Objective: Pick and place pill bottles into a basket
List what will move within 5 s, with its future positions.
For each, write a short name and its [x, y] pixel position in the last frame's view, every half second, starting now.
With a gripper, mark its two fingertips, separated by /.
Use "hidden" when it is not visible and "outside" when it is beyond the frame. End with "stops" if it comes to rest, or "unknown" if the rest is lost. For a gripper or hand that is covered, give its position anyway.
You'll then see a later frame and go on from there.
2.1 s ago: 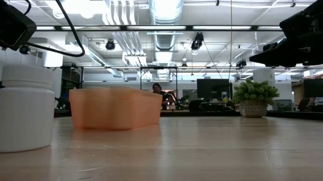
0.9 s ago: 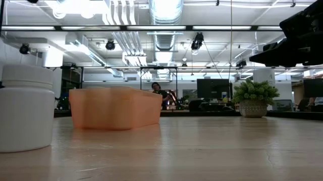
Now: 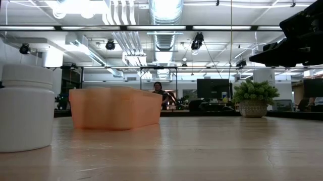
white pill bottle: hidden hidden hidden hidden hidden hidden [25, 49] [103, 49] [115, 74] [119, 92] hidden
robot's left gripper: outside outside outside outside outside outside [35, 38]/[29, 27] [101, 43]/[102, 37] [113, 64]/[114, 62] [115, 75]/[116, 74] [115, 90]/[115, 90]

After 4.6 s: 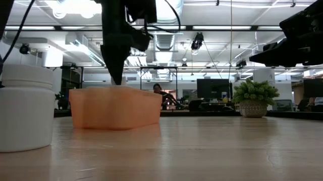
white pill bottle: [25, 109] [25, 109] [25, 109] [25, 109] [25, 109] [25, 109] [25, 109] [25, 110] [27, 114] [28, 119] [24, 121]
robot's left gripper: [115, 80]/[116, 79] [115, 89]/[116, 90] [115, 86]/[116, 86] [112, 59]/[113, 54] [97, 21]/outside [93, 41]/[45, 22] [79, 57]/[17, 40] [77, 59]/[15, 42] [71, 62]/[22, 49] [42, 55]/[34, 52] [39, 53]/[36, 52]

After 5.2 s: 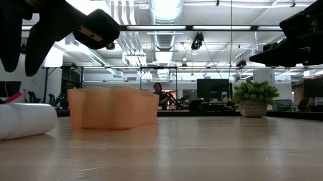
white pill bottle: [20, 121] [18, 121] [25, 122] [31, 122] [35, 122] [36, 123] [35, 122] [34, 122] [34, 122] [33, 123] [45, 113]
robot's left gripper: [42, 54]/[33, 51] [47, 66]/[15, 46] [34, 74]/[30, 59] [27, 81]/[49, 71] [110, 86]/[148, 58] outside outside [103, 42]/[126, 29] [73, 65]/[97, 60] [48, 82]/[73, 82] [27, 139]/[47, 139]

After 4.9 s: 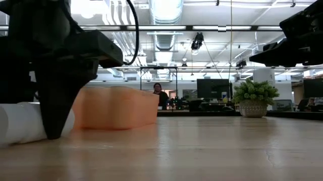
white pill bottle: [31, 123] [99, 75] [167, 26] hidden hidden hidden hidden hidden hidden hidden hidden
robot's left gripper: [25, 141]/[52, 141] [90, 96]/[106, 90] [164, 37]/[177, 22] outside outside outside outside outside outside outside outside
robot's right gripper: [250, 60]/[250, 60] [250, 60]/[250, 60] [250, 60]/[250, 60] [250, 60]/[250, 60] [250, 60]/[250, 60] [249, 59]/[249, 59] [250, 33]/[250, 33] [260, 2]/[260, 2] outside outside outside

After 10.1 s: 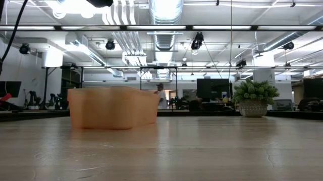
white pill bottle: hidden hidden hidden hidden hidden hidden hidden [151, 29] [147, 38] [142, 47] [140, 62]
robot's right gripper: outside outside outside outside outside outside outside [158, 28]/[154, 25] [156, 36]/[149, 33] [154, 43]/[145, 42] [151, 55]/[142, 54]

